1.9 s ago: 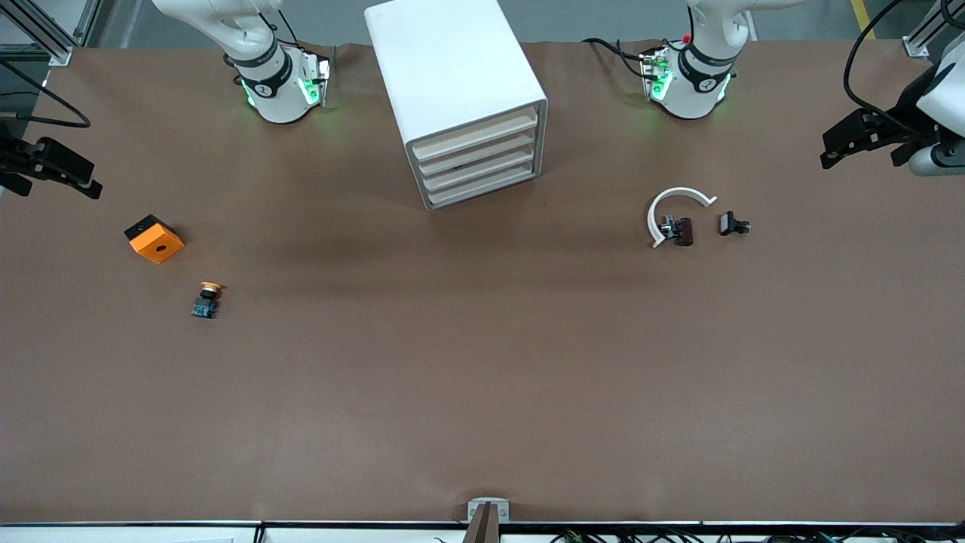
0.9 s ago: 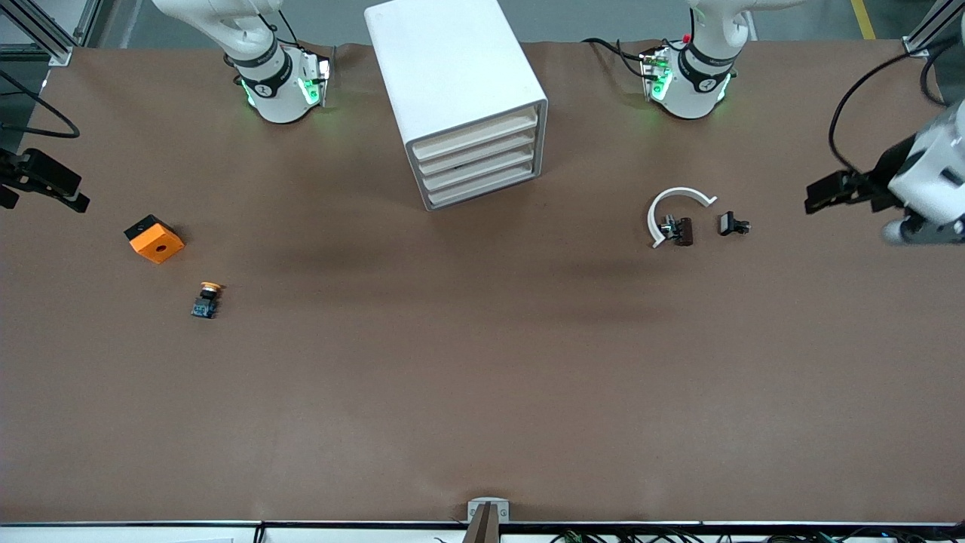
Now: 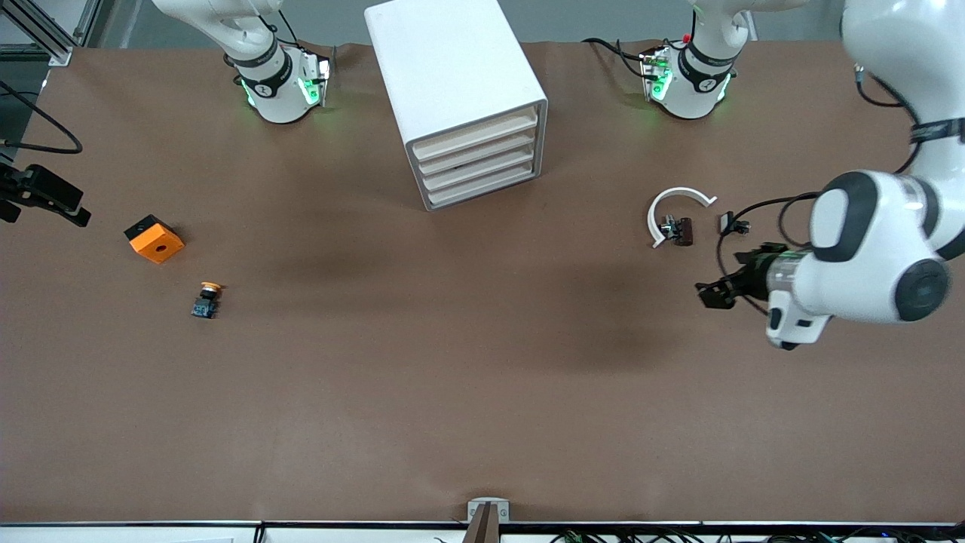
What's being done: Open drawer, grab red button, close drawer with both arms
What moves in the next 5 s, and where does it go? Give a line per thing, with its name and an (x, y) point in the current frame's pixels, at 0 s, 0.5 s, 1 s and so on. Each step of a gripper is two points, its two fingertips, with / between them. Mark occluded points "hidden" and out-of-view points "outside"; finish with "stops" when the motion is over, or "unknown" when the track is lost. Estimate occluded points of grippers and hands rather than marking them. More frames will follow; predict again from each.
white drawer: (461, 106) (461, 106) (461, 106) (461, 106) (461, 106) (462, 108) (467, 119) (473, 135) (487, 162) (491, 183) (492, 187)
red push button: hidden hidden hidden hidden hidden hidden hidden (481, 157) (494, 177) (493, 196) (493, 201)
robot's left gripper: (699, 288)/(734, 259) (622, 297)/(639, 257) (580, 285)/(584, 243) (532, 237)/(532, 200) (499, 194)/(498, 164) (485, 161)/(483, 141) (483, 148)/(483, 143) (500, 179)/(500, 175) (510, 198)/(509, 193) (527, 224)/(527, 216) (560, 266)/(561, 232)
robot's right gripper: (19, 217)/(84, 221) (19, 217)/(84, 221) (20, 217)/(85, 221) (20, 217)/(85, 221) (18, 217)/(84, 221) (23, 218)/(88, 222) (43, 223)/(108, 225) (92, 225)/(154, 229) (228, 189)/(282, 209) (347, 181)/(387, 214) (405, 186)/(436, 223)

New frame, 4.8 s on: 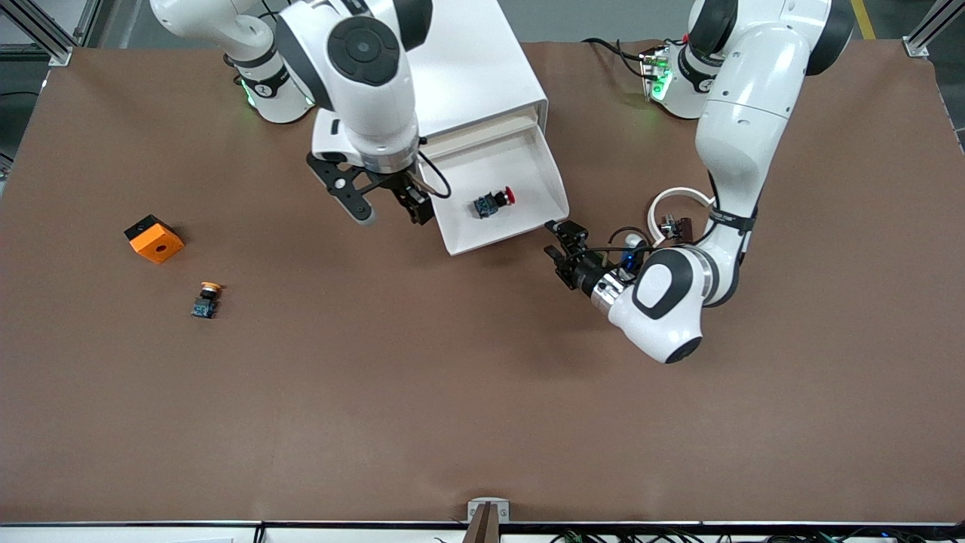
red push button: (493, 201) (493, 201) (493, 201) (493, 201) (493, 201) (496, 201) (488, 198) (423, 194) (281, 225) (261, 256) (241, 287)
robot's left gripper: (545, 244)/(546, 223) (592, 284)/(592, 246) (648, 307)/(655, 263) (695, 317)/(711, 271) (701, 314)/(736, 280) (691, 313)/(730, 286) (688, 303)/(727, 280) (666, 293)/(707, 273) (639, 292)/(678, 272) (593, 286)/(632, 270) (541, 264)/(579, 252)
robot's right gripper: (381, 181)/(415, 217) (427, 189)/(454, 225) (457, 194)/(481, 230) (467, 190)/(489, 225) (474, 191)/(495, 224) (480, 202)/(489, 217) (484, 197)/(494, 212) (406, 194)/(421, 210) (253, 240)/(274, 249) (212, 288)/(233, 291) (230, 300)/(249, 301)

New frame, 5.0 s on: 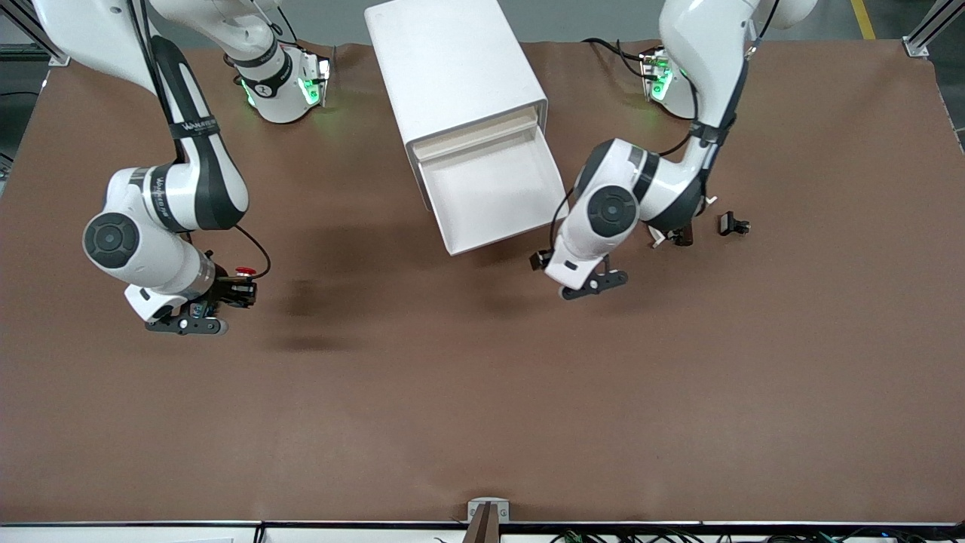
white drawer: (492, 187) (480, 156) (468, 125) (463, 109) stops
robot's left gripper: (541, 264)/(580, 253) (512, 230)/(550, 218) (493, 194)/(531, 182) (479, 175)/(516, 161) (475, 169)/(512, 155) (531, 247)/(567, 223) (643, 293)/(687, 274) (765, 290)/(816, 274) (810, 246)/(869, 234) (836, 204)/(902, 200) (825, 166)/(888, 163)
robot's right gripper: (230, 300)/(249, 301) (226, 305)/(244, 305) (230, 309)/(248, 309) (229, 309)/(247, 309) (232, 308)/(249, 308) (222, 311)/(253, 311) (187, 301)/(231, 302) (135, 247)/(186, 248) (73, 199)/(134, 201) (39, 181)/(103, 185) (44, 191)/(108, 195)

